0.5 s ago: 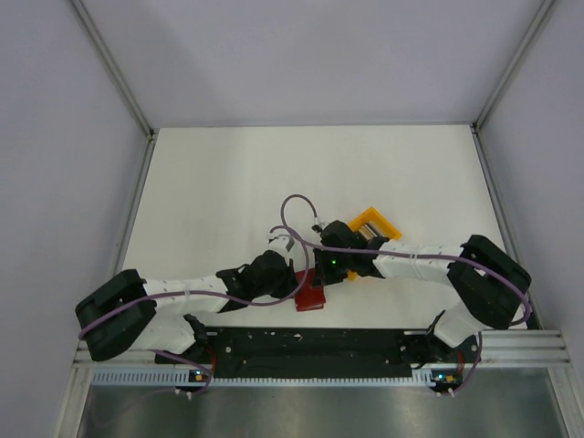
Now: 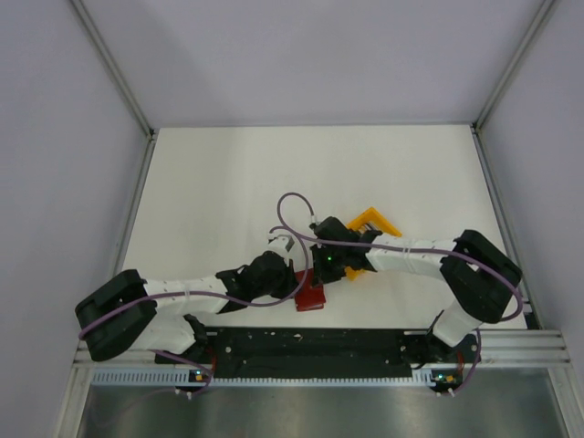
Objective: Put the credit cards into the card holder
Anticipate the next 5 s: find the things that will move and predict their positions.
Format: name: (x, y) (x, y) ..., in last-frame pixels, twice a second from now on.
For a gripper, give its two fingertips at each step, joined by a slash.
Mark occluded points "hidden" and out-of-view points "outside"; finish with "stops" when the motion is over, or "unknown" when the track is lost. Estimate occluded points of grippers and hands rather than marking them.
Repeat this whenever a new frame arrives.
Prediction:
robot's left gripper: (301, 288)/(301, 288) (302, 288)/(302, 288) (302, 288)/(302, 288) (302, 287)/(302, 287) (287, 277)/(302, 279) (262, 273)/(291, 273) (253, 281)/(282, 280) (256, 283)/(284, 282) (267, 288)/(292, 288) (287, 288)/(300, 289) (292, 287)/(301, 287)
robot's right gripper: (312, 285)/(312, 285) (312, 285)/(313, 285) (313, 285)/(313, 285) (312, 281)/(313, 281) (314, 272)/(322, 270) (332, 275)/(342, 273) (338, 271)/(348, 269) (339, 275)/(350, 273) (327, 280)/(336, 278) (315, 291)/(320, 290) (314, 283)/(316, 282)

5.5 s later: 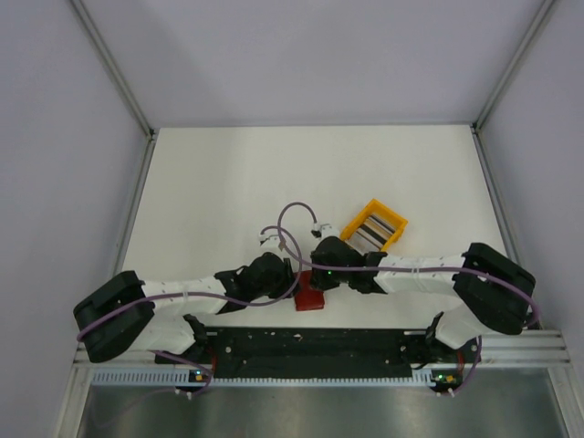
robot's left gripper: (293, 287)/(300, 287) (294, 286)/(299, 287) (294, 286)/(299, 286) (294, 286)/(299, 286) (294, 286)/(299, 286) (294, 286)/(299, 286) (294, 286)/(299, 286) (295, 286)/(300, 286) (294, 286)/(301, 285) (272, 281)/(300, 279) (214, 257)/(241, 242)
robot's right gripper: (310, 282)/(311, 282) (311, 279)/(314, 278) (312, 286)/(315, 284) (311, 286)/(314, 285) (311, 286)/(313, 285) (311, 285)/(312, 284) (312, 284)/(313, 284) (317, 287)/(317, 287) (314, 288)/(314, 288) (320, 277)/(333, 275) (395, 235)/(424, 247)

